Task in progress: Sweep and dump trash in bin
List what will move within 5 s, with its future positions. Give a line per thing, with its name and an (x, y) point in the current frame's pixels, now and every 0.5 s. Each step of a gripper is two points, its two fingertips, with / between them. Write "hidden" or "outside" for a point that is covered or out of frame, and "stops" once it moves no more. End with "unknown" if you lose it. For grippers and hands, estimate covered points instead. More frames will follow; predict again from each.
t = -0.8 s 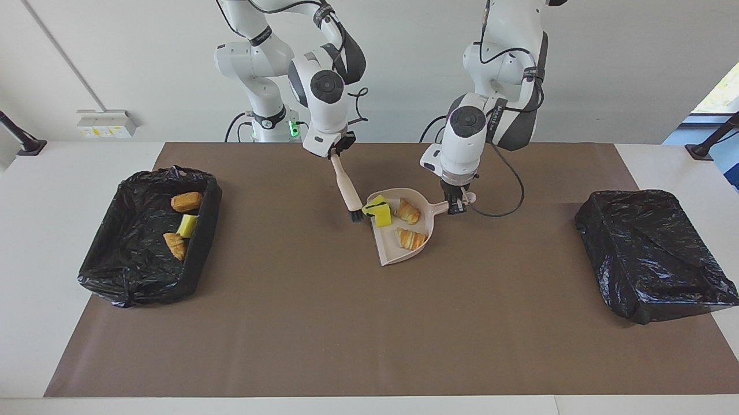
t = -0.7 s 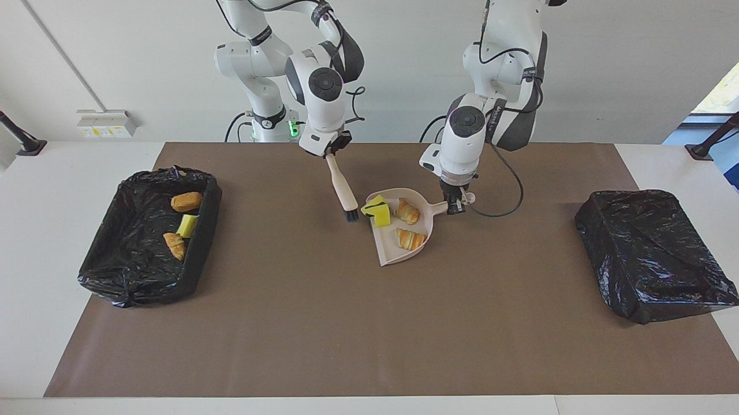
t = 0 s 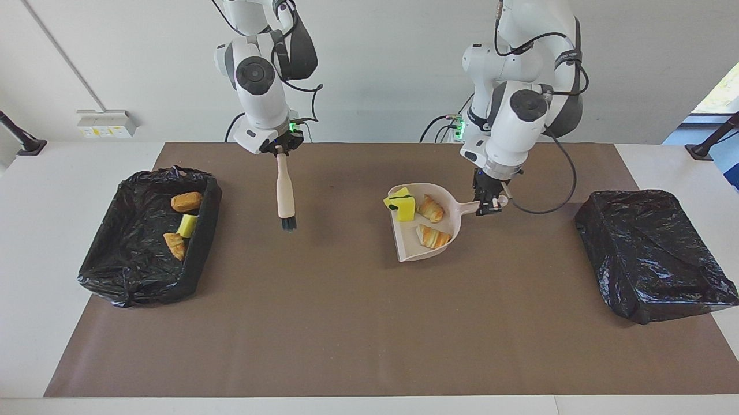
beige hand brush: (284, 190) (289, 186) (360, 180) (375, 178) stops
pale pink dustpan: (426, 220) (465, 218) (597, 207) (677, 217) (701, 222) (706, 214) (681, 198) (596, 219) (506, 243) (440, 267) (403, 281)
yellow-green sponge: (397, 197) (437, 191) (566, 182) (637, 194) (647, 204) (629, 212) (621, 210) stops
yellow-green sponge: (404, 207) (444, 203) (579, 192) (651, 203) (655, 214) (638, 227) stops
golden croissant: (431, 209) (469, 206) (598, 197) (674, 204) (682, 209) (663, 212) (654, 217) stops
striped croissant: (433, 236) (473, 235) (614, 224) (693, 232) (693, 241) (648, 247) (632, 247) stops
robot's left gripper: (480, 206)/(483, 215) (588, 197)/(594, 206) (683, 183)/(692, 192) outside outside outside outside (662, 179)/(671, 189) (550, 196)/(560, 204) (447, 217)/(458, 221) (398, 226)/(409, 226)
robot's right gripper: (277, 154)/(286, 153) (318, 142)/(327, 142) (365, 145)/(373, 144) (367, 146)/(375, 146) (370, 152)/(378, 152) (370, 154)/(379, 154) (355, 164)/(383, 163) (306, 181)/(338, 183) (225, 203)/(260, 207) (157, 175)/(196, 179) (148, 156)/(188, 159)

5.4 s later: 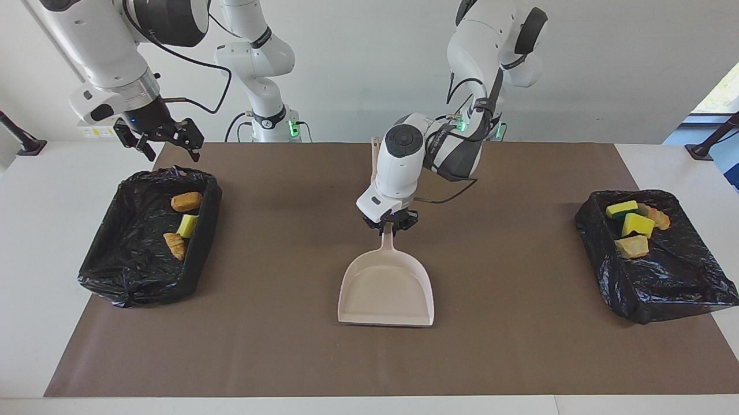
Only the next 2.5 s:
robot's left gripper: (381, 234)/(392, 234) (370, 234)/(397, 236) (431, 211)/(465, 210) (525, 152)/(563, 156) (569, 118)/(612, 122) (571, 122)/(614, 126)

